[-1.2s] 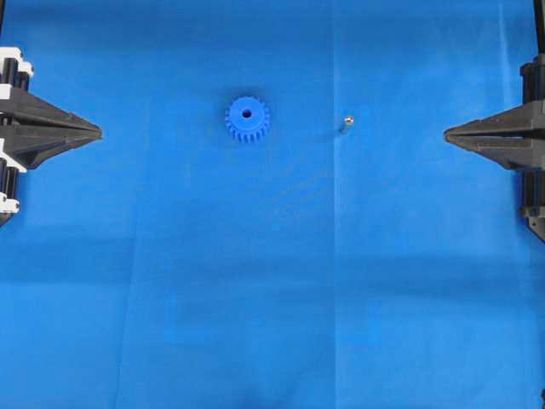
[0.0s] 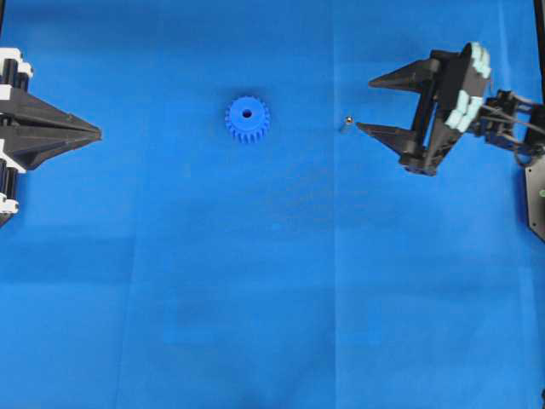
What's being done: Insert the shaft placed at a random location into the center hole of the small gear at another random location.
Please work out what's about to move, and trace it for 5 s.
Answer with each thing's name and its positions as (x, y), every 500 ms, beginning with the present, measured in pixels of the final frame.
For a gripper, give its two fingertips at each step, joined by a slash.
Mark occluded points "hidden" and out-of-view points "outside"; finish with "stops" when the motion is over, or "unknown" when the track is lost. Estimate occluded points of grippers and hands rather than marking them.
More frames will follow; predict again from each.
small metal shaft: (347, 124) (347, 124) (347, 124) (350, 118) (346, 111) (306, 102) (249, 91) (245, 95) stops
robot's right gripper: (355, 125)/(369, 87) (335, 132)/(350, 98) (337, 128)/(341, 118) (339, 124)/(341, 120) (344, 115)/(346, 110) (294, 102)/(296, 98) (238, 91)/(240, 87) (232, 95)/(234, 90) (233, 104)/(235, 99) (231, 96)/(233, 91) (232, 96)/(233, 91)

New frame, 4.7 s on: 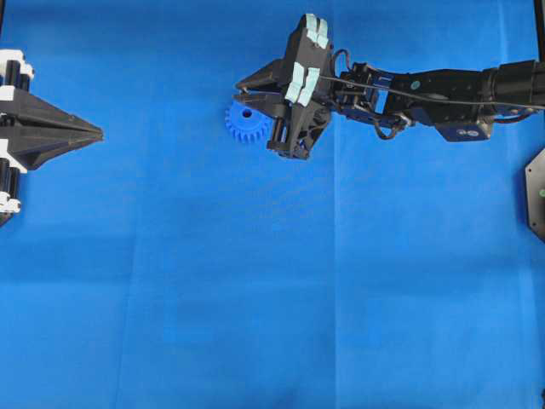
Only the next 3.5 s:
small metal shaft: (244, 94) (245, 103) (246, 109) stops
robot's right gripper: (231, 94)/(233, 89) (232, 103)/(234, 98) (233, 110)/(235, 106) (235, 113)/(237, 109) (233, 118)/(238, 104) (224, 127)/(239, 88) (224, 107)/(240, 63) (252, 117)/(267, 74)

